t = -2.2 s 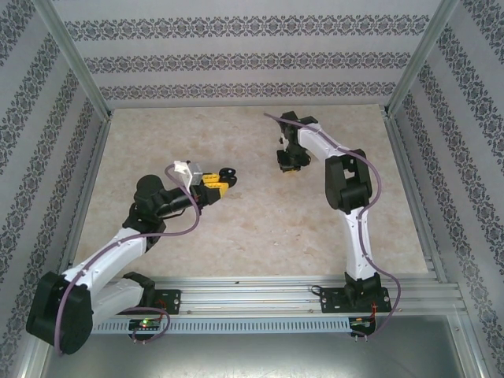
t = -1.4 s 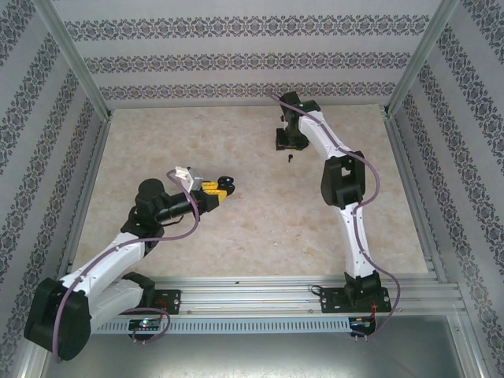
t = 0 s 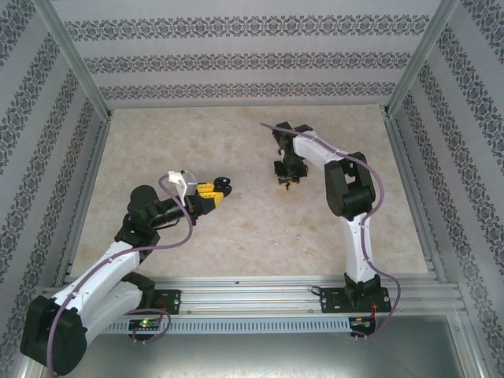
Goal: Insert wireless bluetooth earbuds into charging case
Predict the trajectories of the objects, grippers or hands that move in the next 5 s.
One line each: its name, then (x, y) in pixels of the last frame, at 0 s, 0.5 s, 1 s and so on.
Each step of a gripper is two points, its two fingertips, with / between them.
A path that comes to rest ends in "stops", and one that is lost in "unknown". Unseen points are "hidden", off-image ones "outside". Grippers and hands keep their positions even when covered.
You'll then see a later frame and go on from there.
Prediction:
black earbud charging case: (222, 187) (222, 192) (223, 197) (224, 194) (226, 189) (245, 181) (249, 180) (253, 178) stops
small black earbud: (287, 186) (282, 198) (276, 211) (274, 205) (274, 195) hidden hidden hidden hidden hidden hidden
robot's left gripper: (219, 189)/(221, 193) (219, 199)/(220, 202) (219, 200)/(221, 203) (219, 201)/(221, 204) (223, 192)/(224, 196) (241, 184)/(243, 188) (246, 183)/(248, 187) (250, 181)/(252, 185) stops
robot's right gripper: (285, 184)/(289, 183) (274, 210)/(278, 209) (269, 211)/(277, 210) (272, 211)/(277, 211) (271, 190)/(276, 189) (277, 170)/(282, 170) (257, 169)/(262, 168) (257, 170)/(262, 170) (255, 170)/(259, 169) (254, 173)/(259, 173) (252, 174)/(264, 174)

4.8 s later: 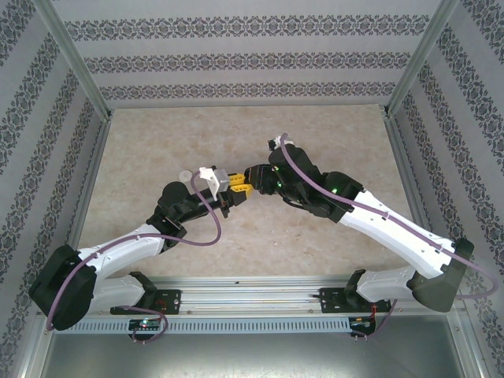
black earbud charging case: (252, 176) (254, 182) (256, 187) (256, 189) (251, 186) (240, 182) (248, 177) (269, 174) hidden hidden hidden
robot's left gripper: (250, 180)/(252, 183) (251, 181)/(253, 185) (253, 191)/(254, 195) (253, 192)/(255, 196) (250, 187)/(252, 190) (233, 186)/(235, 188) (240, 182)/(243, 183) (269, 173)/(271, 173) (280, 174)/(289, 174) (261, 154)/(284, 161) (177, 140)/(206, 147)
robot's right gripper: (252, 174)/(261, 174) (253, 171)/(267, 172) (258, 167)/(267, 169) (251, 177)/(257, 179) (273, 175)/(280, 177) (281, 188)/(290, 191) (308, 194)/(322, 200) (323, 192)/(340, 199) (324, 194)/(349, 203) (328, 188)/(355, 197) (336, 188)/(364, 194)

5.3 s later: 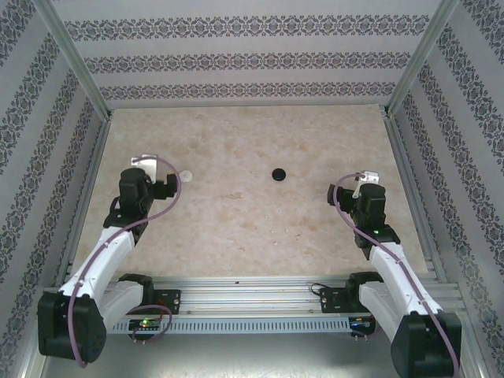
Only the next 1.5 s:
robot's left gripper: (140, 170)/(170, 173) (144, 187)/(172, 187) (153, 182)/(179, 183) (156, 172)/(182, 174)
robot's right gripper: (336, 186)/(364, 191) (331, 184)/(358, 187) (331, 173)/(357, 176) (328, 171)/(355, 172)

